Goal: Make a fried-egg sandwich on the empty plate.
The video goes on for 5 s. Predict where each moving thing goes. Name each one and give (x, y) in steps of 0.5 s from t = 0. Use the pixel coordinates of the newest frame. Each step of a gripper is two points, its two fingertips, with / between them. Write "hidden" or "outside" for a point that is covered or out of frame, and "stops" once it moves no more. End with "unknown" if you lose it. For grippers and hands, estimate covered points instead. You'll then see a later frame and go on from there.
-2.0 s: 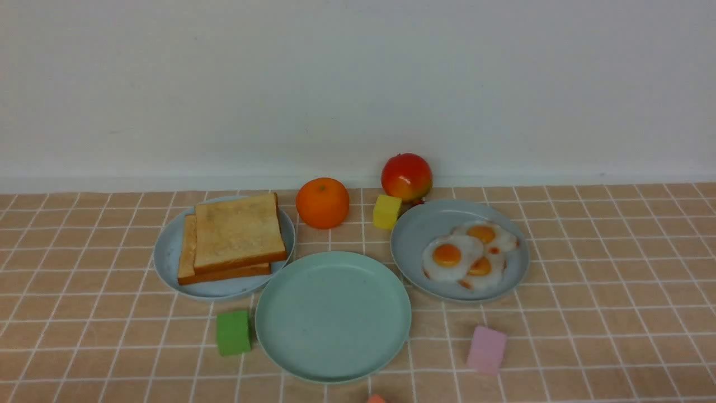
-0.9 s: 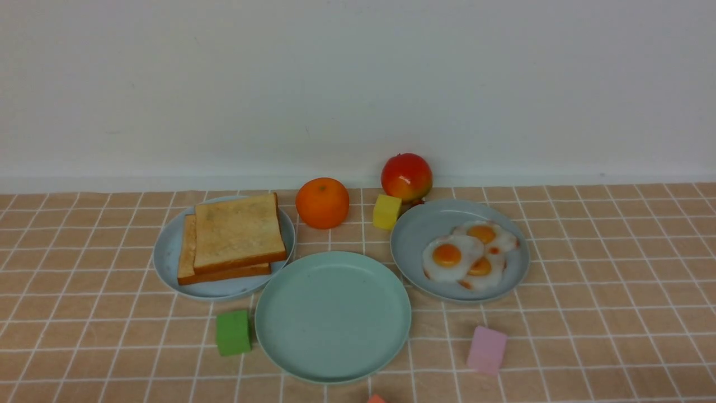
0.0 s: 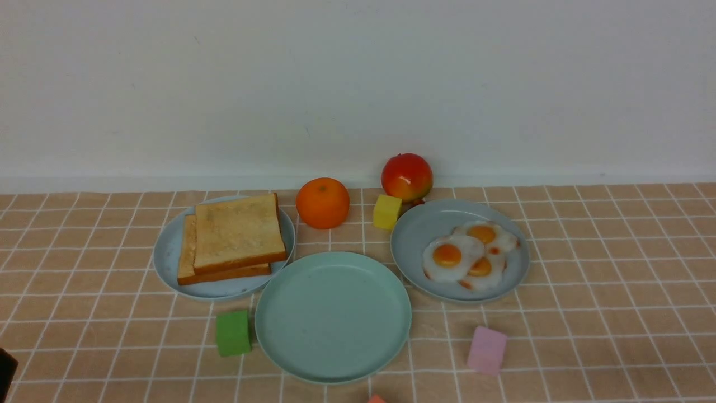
toast slice: (238, 233) (238, 233) (238, 233) (238, 233) (238, 233) (238, 233) (238, 235) (256, 250) (314, 283) (338, 311) (336, 314)
robot's left gripper: outside outside outside (95, 259)/(122, 248) (165, 235)/(185, 224) (185, 247)/(205, 237) (201, 252)/(205, 251) (193, 211)/(194, 210) (279, 289)/(280, 289) (294, 317)/(301, 314) (241, 282)/(281, 279)
robot's right gripper: outside outside outside (695, 231)/outside (580, 233)/(598, 237) (577, 247)/(594, 249) (578, 263)/(595, 264) (580, 279)/(597, 279) (580, 278)/(597, 278) (580, 275)/(597, 275) (575, 245)/(595, 248)

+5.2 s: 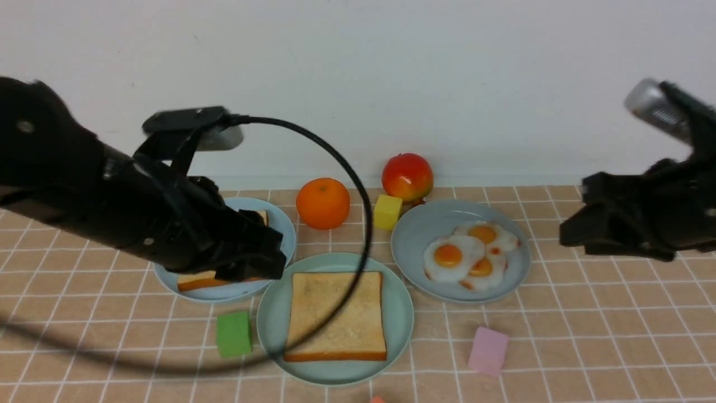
fried egg: (452, 257) (452, 257) (452, 257) (451, 257) (447, 258) (444, 251) (396, 252) (356, 297) (342, 319) stops
robot's left gripper: (252, 264)/(282, 269) (330, 310)/(330, 310) (330, 308)/(330, 308) (330, 307)/(330, 307) (326, 306)/(326, 306) (303, 306)/(303, 306) (238, 314)/(238, 315) (235, 317)/(235, 317) (224, 287)/(224, 288) (184, 249)/(184, 249) (194, 225)/(199, 224)
robot's right gripper: (558, 235)/(581, 244) (490, 234)/(511, 255) (477, 230)/(495, 250) (467, 235)/(484, 255) (474, 249)/(476, 252) (472, 246)/(473, 248) (439, 226)/(440, 228) (366, 291)/(369, 294) (363, 184)/(392, 183) (573, 212)/(582, 206) (555, 227)/(555, 227)

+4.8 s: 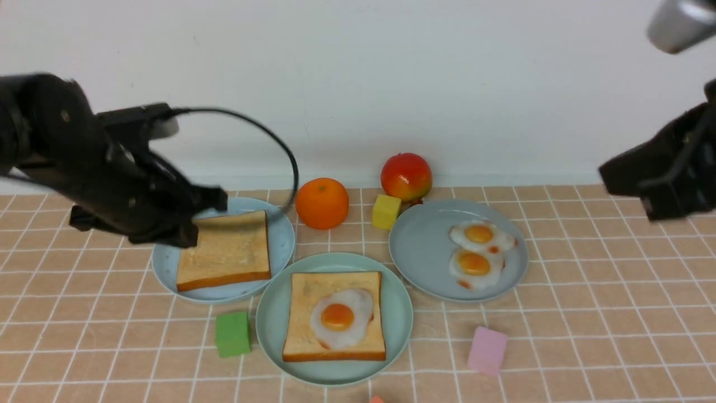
toast slice: (225, 251) (225, 251) (232, 235) (249, 197) (333, 301) stops
robot's left gripper: (193, 237)/(193, 237) (171, 233)/(200, 227) (185, 264)/(199, 262) (210, 198)/(211, 197) (292, 311)/(293, 311) (276, 303)/(299, 295) (237, 280)/(266, 275) outside outside outside outside
robot's right gripper: (604, 178)/(604, 178) (516, 267)/(516, 267) (516, 301)/(516, 299) (515, 322)/(516, 319) (523, 359)/(523, 354) (521, 318)/(522, 310) (687, 372)/(693, 364) outside outside outside outside

